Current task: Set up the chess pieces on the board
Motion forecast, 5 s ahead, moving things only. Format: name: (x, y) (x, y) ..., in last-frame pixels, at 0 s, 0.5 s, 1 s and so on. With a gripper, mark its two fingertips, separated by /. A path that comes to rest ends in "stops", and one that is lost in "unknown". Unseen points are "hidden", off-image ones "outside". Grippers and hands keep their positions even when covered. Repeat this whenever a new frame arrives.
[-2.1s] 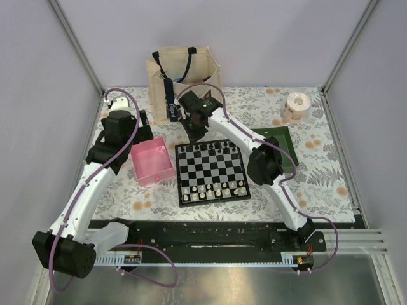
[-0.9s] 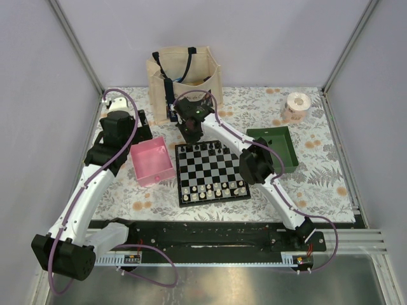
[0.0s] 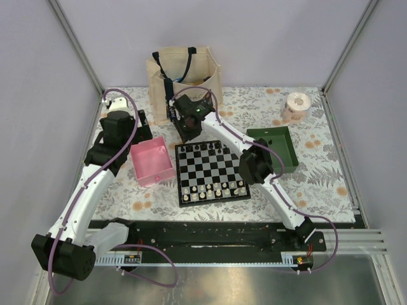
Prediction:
black chess pawn: (270, 142) (270, 142) (270, 142) (270, 141) (270, 140) (270, 140) (270, 140) (270, 139) (245, 137) (213, 144) (204, 151)
robot's right gripper: (184, 142)/(189, 139) (226, 121)/(234, 119) (268, 139)/(276, 140) (267, 133)/(273, 134) (267, 137)/(273, 138) (268, 139)/(274, 140) (270, 138)/(273, 139) (271, 139)/(272, 139) (259, 127)/(260, 127) (204, 145)/(205, 145) (205, 148)/(205, 148)

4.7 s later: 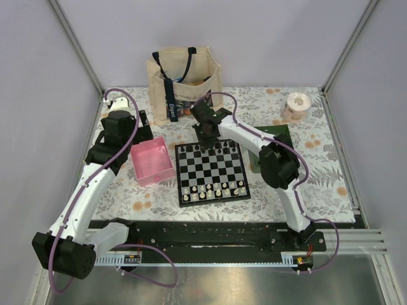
robot's right gripper: (204, 149)/(205, 148) (205, 149)/(206, 149) (205, 150)/(206, 150) (203, 148)/(206, 147) (217, 136)/(225, 134) (256, 136)/(263, 137) (251, 136)/(257, 137) (251, 139)/(257, 139) stops

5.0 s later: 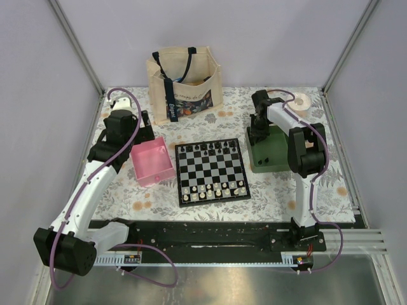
robot's right gripper: (253, 142)/(256, 142) (253, 142)/(256, 142) (255, 141)/(255, 141) (257, 134)/(258, 134) (252, 144)/(257, 145) (251, 140)/(255, 141) (252, 142)/(255, 142) (254, 142)/(254, 142) (255, 138)/(255, 138) (252, 135)/(258, 136) (248, 136)/(256, 137)

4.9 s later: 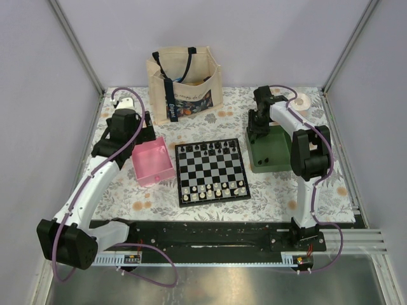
black chess pawn: (252, 142) (252, 142) (252, 142) (252, 142) (252, 142) (252, 142) (252, 142) (252, 141) (257, 131) (213, 139) (201, 148)
robot's right gripper: (249, 137)/(256, 138) (248, 137)/(256, 138) (250, 138)/(258, 138) (250, 140)/(257, 141) (250, 139)/(255, 139) (251, 140)/(255, 140) (252, 141)/(255, 141) (253, 141)/(254, 141) (257, 131)/(258, 131) (215, 136)/(216, 136) (200, 152)/(200, 151)

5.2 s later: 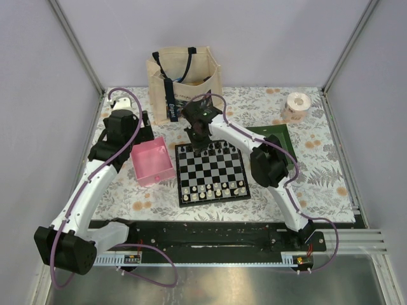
black chess pawn: hidden hidden hidden hidden (266, 160) (266, 160) (266, 159) (263, 151) (233, 130) (190, 146) (190, 152)
robot's right gripper: (198, 153)/(198, 153) (199, 153)/(199, 153) (195, 151)/(199, 150) (212, 144)/(218, 142) (263, 152)/(270, 153) (263, 159)/(270, 160) (264, 158)/(268, 158) (267, 149)/(267, 149) (229, 128)/(229, 128) (190, 146)/(190, 146) (191, 152)/(191, 152)

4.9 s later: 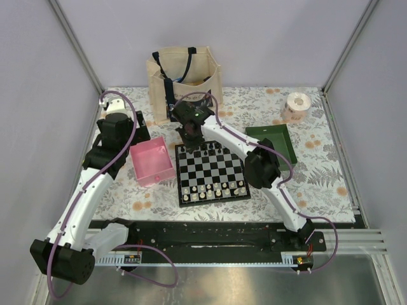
robot's right gripper: (191, 151)/(191, 151) (192, 154)/(192, 154) (191, 154)/(191, 154) (189, 154)/(192, 153) (189, 155)/(193, 153) (197, 145)/(205, 141) (260, 150)/(271, 151) (260, 162)/(274, 163) (260, 168)/(268, 168) (262, 164)/(262, 164) (258, 158)/(264, 158)

